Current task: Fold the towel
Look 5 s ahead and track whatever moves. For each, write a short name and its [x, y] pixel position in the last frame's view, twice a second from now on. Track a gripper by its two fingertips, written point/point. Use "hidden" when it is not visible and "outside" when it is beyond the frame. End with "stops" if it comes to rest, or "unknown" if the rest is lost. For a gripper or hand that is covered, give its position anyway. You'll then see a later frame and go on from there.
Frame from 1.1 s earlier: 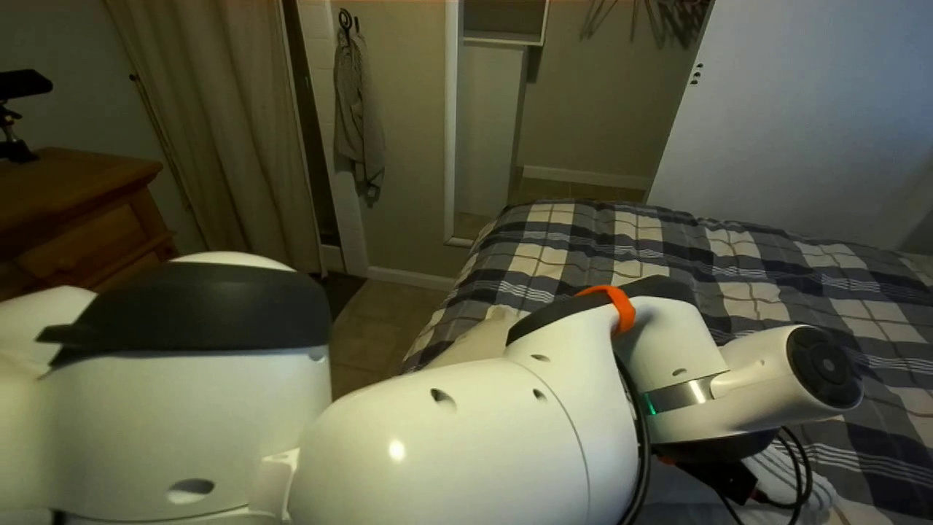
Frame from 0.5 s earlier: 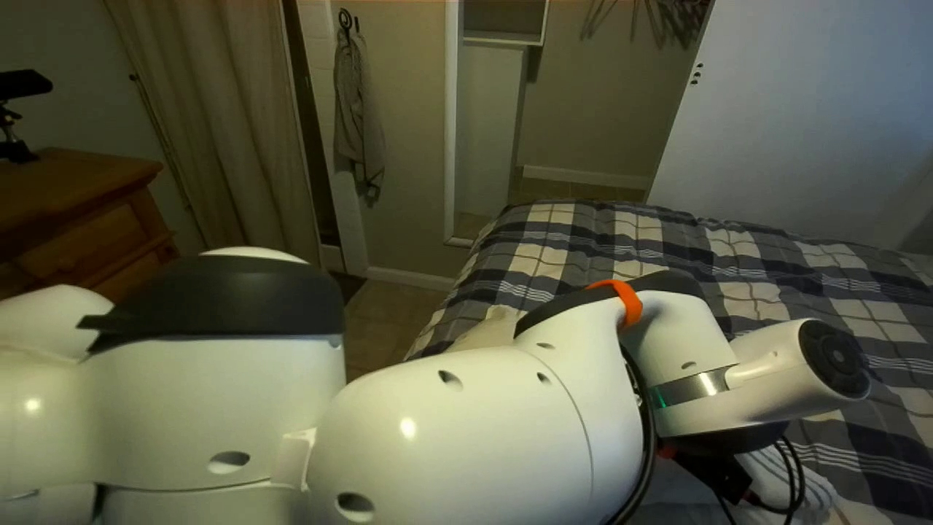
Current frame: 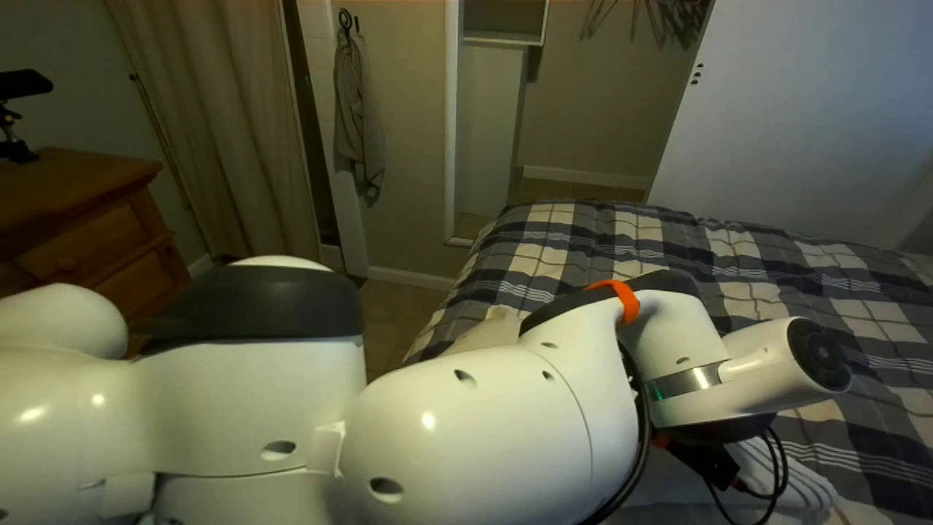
gripper: [662, 422]/[618, 389] [654, 421]/[612, 389] [654, 411]/[613, 380] [661, 423]/[618, 391] [656, 419]/[614, 388] [648, 392]/[610, 361] [646, 380]/[609, 349] [647, 361]/[612, 331] [675, 383]/[631, 354] [716, 391]/[661, 363] [721, 392]/[663, 355]

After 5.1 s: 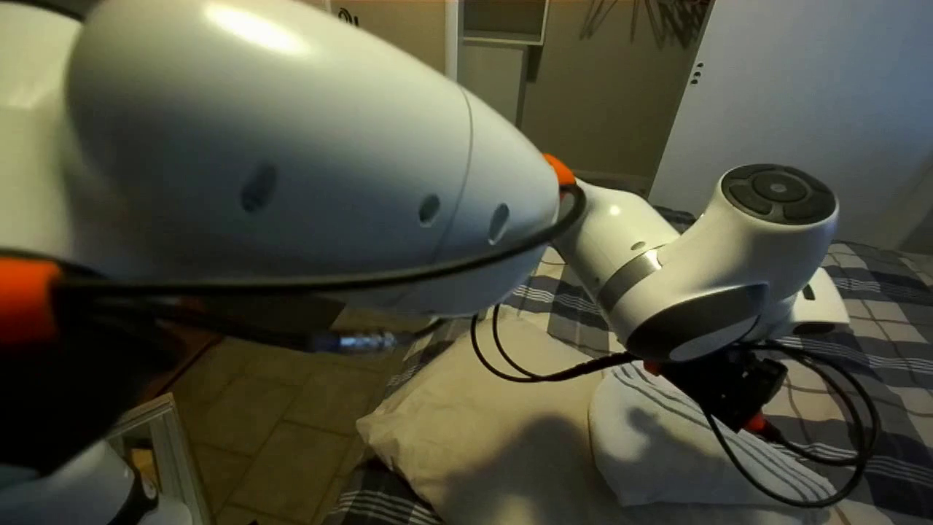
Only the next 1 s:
gripper: [736, 394]/[676, 352] [769, 397]/[703, 345] [766, 400]/[701, 345]

